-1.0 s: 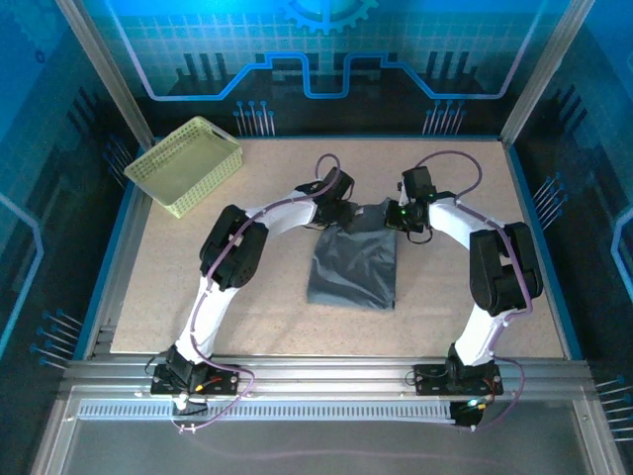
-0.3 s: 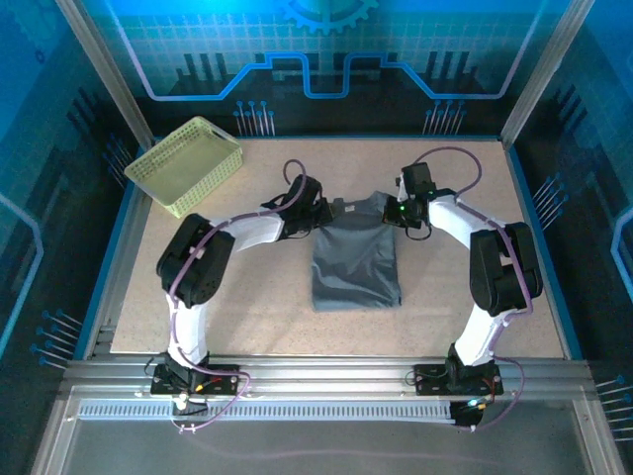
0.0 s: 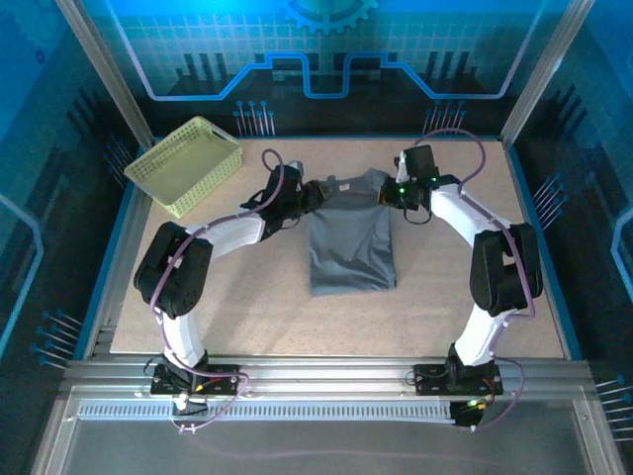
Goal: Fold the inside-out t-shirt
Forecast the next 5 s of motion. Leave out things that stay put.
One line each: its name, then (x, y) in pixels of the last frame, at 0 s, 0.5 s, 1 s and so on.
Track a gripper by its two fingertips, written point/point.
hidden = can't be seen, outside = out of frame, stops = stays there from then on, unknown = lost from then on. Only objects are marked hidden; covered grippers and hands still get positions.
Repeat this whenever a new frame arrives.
gray t-shirt: (351, 236) (351, 152) (349, 218) (356, 258) (354, 252) (351, 246) (349, 242) (347, 248) (345, 254) stops
robot's left gripper: (318, 194)/(319, 194) (320, 131)/(321, 131) (319, 211)/(320, 211) (322, 252)/(322, 252) (309, 241)/(310, 240) (307, 233)/(308, 233) (301, 207)/(302, 207) (307, 156)/(308, 156) (316, 248)/(317, 248) (303, 247)/(304, 246) (293, 244)/(299, 241)
robot's right gripper: (383, 196)/(384, 197) (388, 131)/(389, 131) (386, 206)/(387, 206) (395, 249)/(396, 249) (381, 226)/(382, 226) (381, 217)/(382, 217) (386, 195)/(387, 195) (379, 148)/(381, 148) (384, 243)/(385, 243) (376, 234)/(377, 234) (379, 235)/(380, 235)

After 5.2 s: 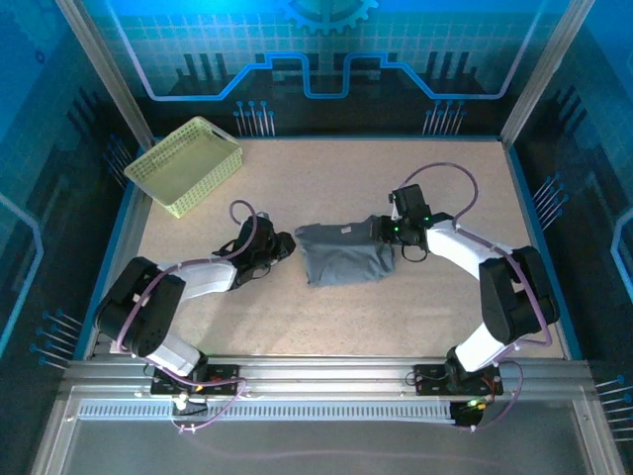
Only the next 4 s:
gray t-shirt: (347, 253) (347, 253) (349, 253) (350, 253) (382, 230) (433, 192) (443, 184) stops
robot's left gripper: (282, 246)/(290, 241) (309, 235)/(321, 231) (298, 263)/(312, 259) (267, 252)/(287, 244) (226, 246)/(254, 232) (213, 246)/(243, 232) (195, 237)/(230, 227) (205, 229)/(239, 227) (210, 223)/(243, 224)
robot's right gripper: (377, 230)/(391, 232) (369, 227)/(391, 228) (379, 255)/(401, 260) (343, 255)/(373, 250) (377, 230)/(406, 227) (428, 193)/(456, 191) (425, 202)/(459, 200) (415, 245)/(449, 242) (407, 227)/(440, 222)

